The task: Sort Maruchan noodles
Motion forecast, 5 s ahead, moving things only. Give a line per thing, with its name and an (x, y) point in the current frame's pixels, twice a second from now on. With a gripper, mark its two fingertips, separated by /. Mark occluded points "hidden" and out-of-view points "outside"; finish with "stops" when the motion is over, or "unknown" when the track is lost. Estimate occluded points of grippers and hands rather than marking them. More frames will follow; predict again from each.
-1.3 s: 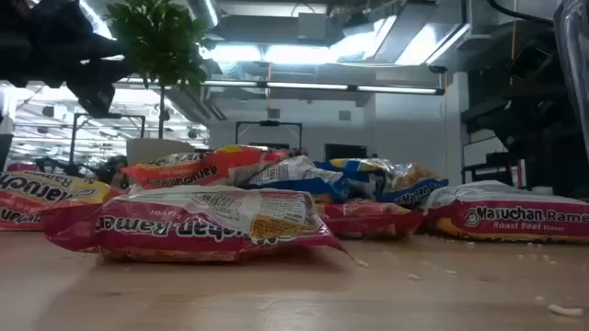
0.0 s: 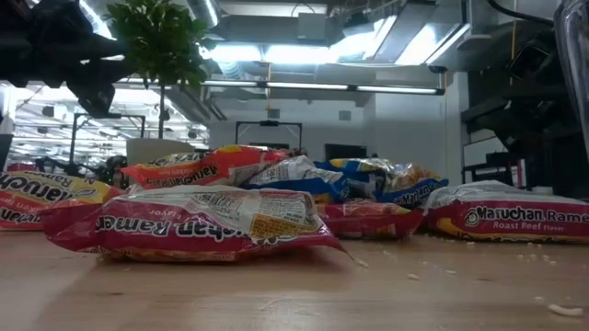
orange chicken ramen packet: (206, 170) (206, 170) (206, 170) (206, 170) (206, 170) (206, 170) (206, 170) (206, 170) (205, 171) (203, 172) (215, 157)
robot's left gripper: (140, 65)/(130, 49) (140, 65)/(130, 50) (150, 50)/(144, 33) (153, 55)/(151, 39) outside outside (230, 95)/(223, 76) (220, 132)/(195, 142) (219, 169)/(199, 190) (215, 181)/(211, 186) (216, 151)/(215, 152)
robot's right gripper: (501, 96)/(482, 122) (499, 94)/(481, 119) (478, 80)/(471, 111) (464, 62)/(458, 92) (455, 70)/(452, 97) (454, 78)/(452, 103) (454, 89)/(453, 113) (455, 97)/(455, 121) (456, 107)/(457, 130) stops

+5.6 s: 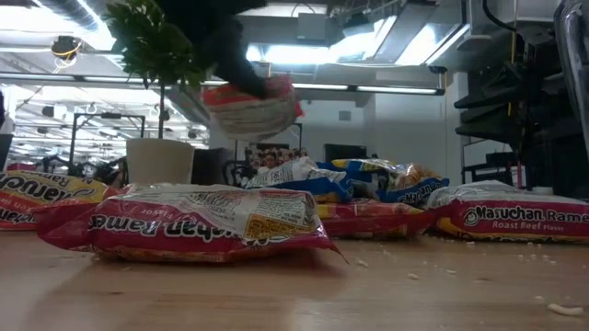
orange chicken ramen packet: (252, 109) (282, 123) (306, 155) (316, 181) hidden hidden hidden hidden hidden hidden hidden
robot's left gripper: (268, 95)/(269, 96) (293, 113)/(293, 114) (328, 141)/(328, 142) (325, 165)/(325, 166) (325, 165)/(325, 168) (325, 139)/(327, 142) (316, 184)/(316, 185) (328, 127)/(330, 127) (353, 86)/(354, 70) (359, 154)/(370, 135) (372, 192)/(387, 178)

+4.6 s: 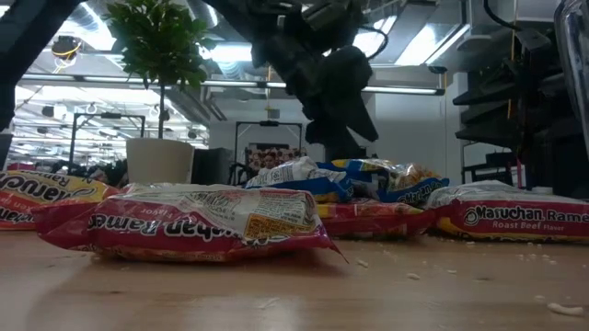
blue and yellow ramen packet: (383, 182) (383, 171) (384, 159) (393, 130) (441, 28) (510, 1) hidden hidden hidden hidden hidden
dark red beef ramen packet: (189, 223) (181, 224) (174, 225) (168, 225) stops
clear plastic container: (580, 92) (580, 92) (580, 92) (580, 92) (580, 92) (580, 92) (580, 92) (580, 92) (580, 94) (581, 104) (575, 116)
robot's left gripper: (363, 157)/(375, 139) (372, 193)/(388, 178) (377, 183)/(379, 181) (382, 114)/(382, 114) (435, 7)/(435, 7) outside outside outside outside outside outside
robot's right gripper: (454, 106)/(458, 136) (455, 105)/(458, 137) (455, 105)/(458, 137) (455, 105)/(458, 137) (453, 108)/(458, 138) (451, 120)/(459, 150) stops

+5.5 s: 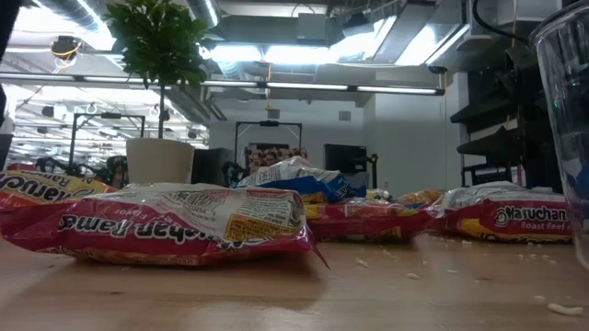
dark red beef ramen packet: (168, 225) (168, 225) (168, 225) (168, 225) (168, 225) (166, 229) (166, 228) (168, 225) (170, 229) (243, 193) (245, 137)
robot's left gripper: outside (214, 18)/outside (143, 88)/(85, 40) (198, 154)/(167, 105) (210, 182)/(197, 158) (210, 217)/(184, 195) (187, 226)/(167, 206) (179, 212)/(176, 205) (194, 175)/(194, 175) (233, 127)/(233, 127) (242, 75)/(242, 75)
robot's right gripper: (452, 123)/(459, 151) (452, 123)/(459, 151) (452, 123)/(459, 151) (452, 123)/(459, 151) (452, 123)/(459, 151) (452, 123)/(459, 151) (452, 123)/(459, 151) (452, 123)/(459, 151) (452, 123)/(459, 151) (450, 111)/(455, 142) (445, 82)/(448, 112)

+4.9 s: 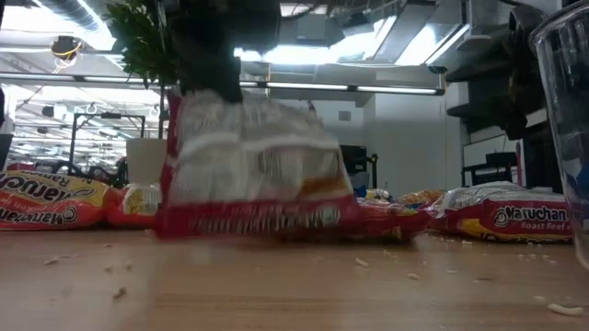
dark red beef ramen packet: (256, 169) (202, 9) hidden hidden hidden hidden hidden hidden hidden hidden hidden
robot's left gripper: (240, 97)/(240, 97) outside outside outside outside outside outside outside outside outside outside
robot's right gripper: (446, 81)/(448, 112) (445, 94)/(448, 123) (445, 100)/(449, 129) (444, 101)/(449, 130) (444, 102)/(449, 131) (444, 103)/(450, 132) (444, 104)/(450, 132) (444, 104)/(450, 133) (444, 104)/(450, 133) (445, 109)/(451, 136) (446, 111)/(452, 138)

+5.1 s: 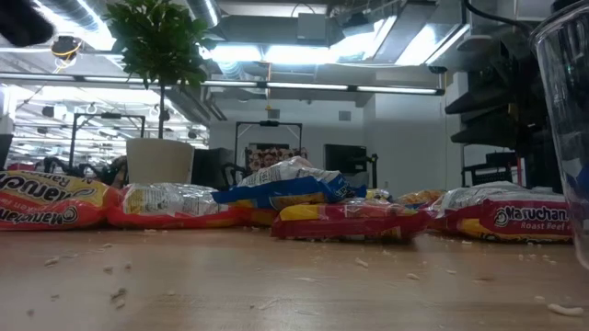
blue ramen packet with white back: (284, 185) (284, 185) (284, 185) (284, 185) (284, 185) (283, 197) (271, 202) (263, 203) (310, 124) (388, 42) (451, 4)
robot's left gripper: outside (233, 6)/outside (289, 113)/(276, 110) (296, 134)/(278, 129) (298, 150)/(282, 157) (291, 188)/(276, 212) (278, 198)/(274, 214) (272, 202)/(272, 202) (324, 89)/(324, 89) outside outside
robot's right gripper: (446, 112)/(453, 139) (447, 114)/(453, 141) (449, 122)/(456, 146) (449, 122)/(456, 147) (449, 122)/(456, 147) (450, 125)/(458, 149) (453, 126)/(458, 151) (453, 125)/(458, 150) (453, 125)/(458, 151) (453, 126)/(458, 151) (453, 131)/(460, 154)

